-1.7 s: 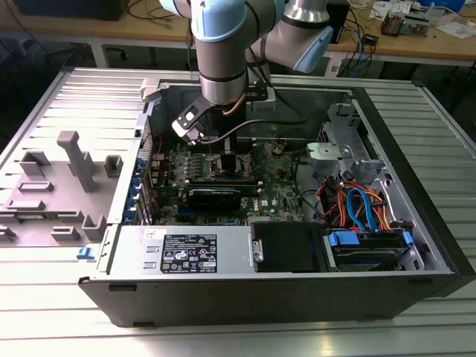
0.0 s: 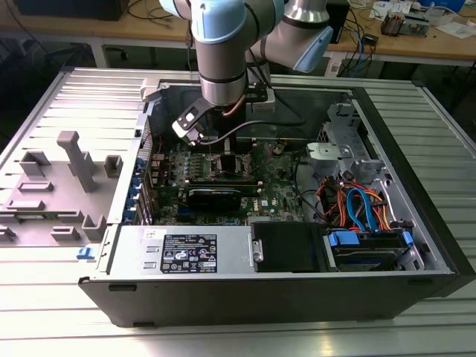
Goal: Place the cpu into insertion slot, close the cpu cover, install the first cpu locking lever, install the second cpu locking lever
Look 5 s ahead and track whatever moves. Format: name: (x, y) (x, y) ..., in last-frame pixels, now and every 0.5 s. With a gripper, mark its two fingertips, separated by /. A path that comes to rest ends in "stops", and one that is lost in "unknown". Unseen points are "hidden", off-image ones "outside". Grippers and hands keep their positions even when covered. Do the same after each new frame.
gripper: (230, 175)/(230, 160) (230, 176)/(230, 159) (230, 176)/(230, 159) (231, 175)/(230, 160) (231, 175)/(231, 160) (231, 176)/(231, 159) (231, 175)/(231, 158) (231, 173)/(231, 156) (231, 165)/(231, 161) stops

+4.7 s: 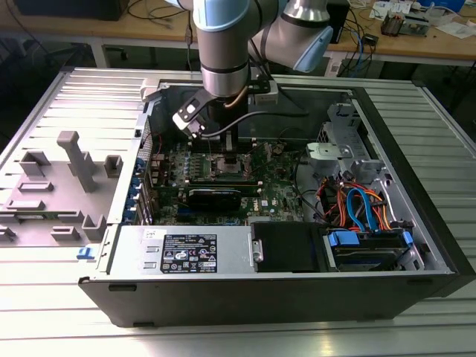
gripper: (231, 163)/(231, 163) (231, 162)/(231, 162) (231, 162)/(231, 162) (231, 162)/(231, 162) (231, 159)/(231, 159) (231, 154)/(231, 154) (233, 154)/(233, 154) stops

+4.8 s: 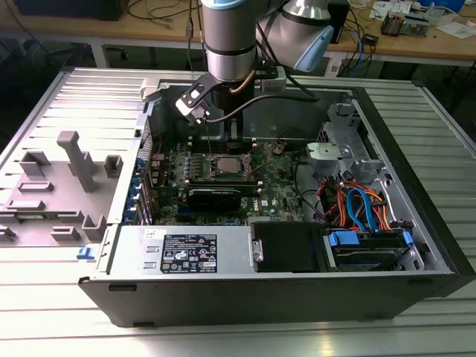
gripper: (235, 153)/(235, 153) (234, 151)/(234, 151) (234, 149)/(234, 149) (240, 149)/(240, 149) (244, 148)/(244, 148) (245, 146)/(245, 146) (250, 146)/(250, 146) stops

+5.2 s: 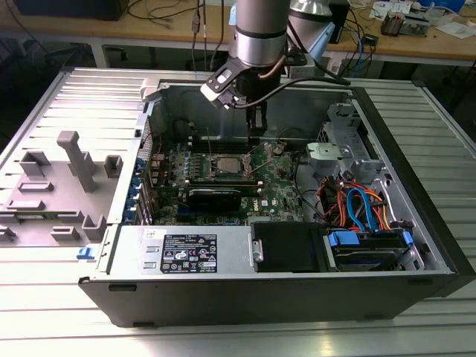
gripper: (253, 144)/(253, 144) (257, 144)/(257, 144) (259, 144)/(258, 144) (259, 144)/(259, 144) (260, 144)/(260, 144) (261, 144)/(261, 144) (267, 145)/(267, 145) (271, 146)/(271, 146) (276, 146)/(276, 146) (282, 147)/(282, 147) (281, 150)/(281, 150)

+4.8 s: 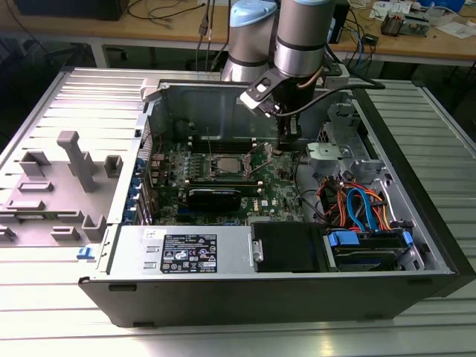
metal CPU socket cover: (258, 158) (258, 158) (258, 158) (258, 158) (258, 157) (257, 157) (256, 156) (253, 155) (252, 155) (250, 154) (246, 153)
gripper: (282, 149)/(282, 149) (281, 153)/(281, 152) (276, 153)/(276, 153) (275, 153)/(275, 153) (275, 153)/(275, 153) (274, 153)/(274, 153) (272, 153)/(272, 153) (268, 153)/(268, 153) (265, 153)/(265, 153) (260, 153)/(260, 153) (254, 153)/(254, 153)

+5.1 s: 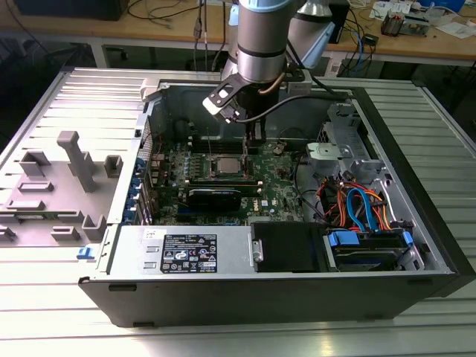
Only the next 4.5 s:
metal CPU socket cover: (245, 153) (229, 164) stops
gripper: (252, 153)/(252, 153) (244, 154)/(244, 154) (238, 155)/(238, 155) (236, 155)/(236, 155) (236, 155)/(236, 155) (236, 155)/(236, 155) (233, 155)/(233, 155) (226, 157)/(226, 157) (222, 159)/(222, 159) (219, 162)/(219, 162)

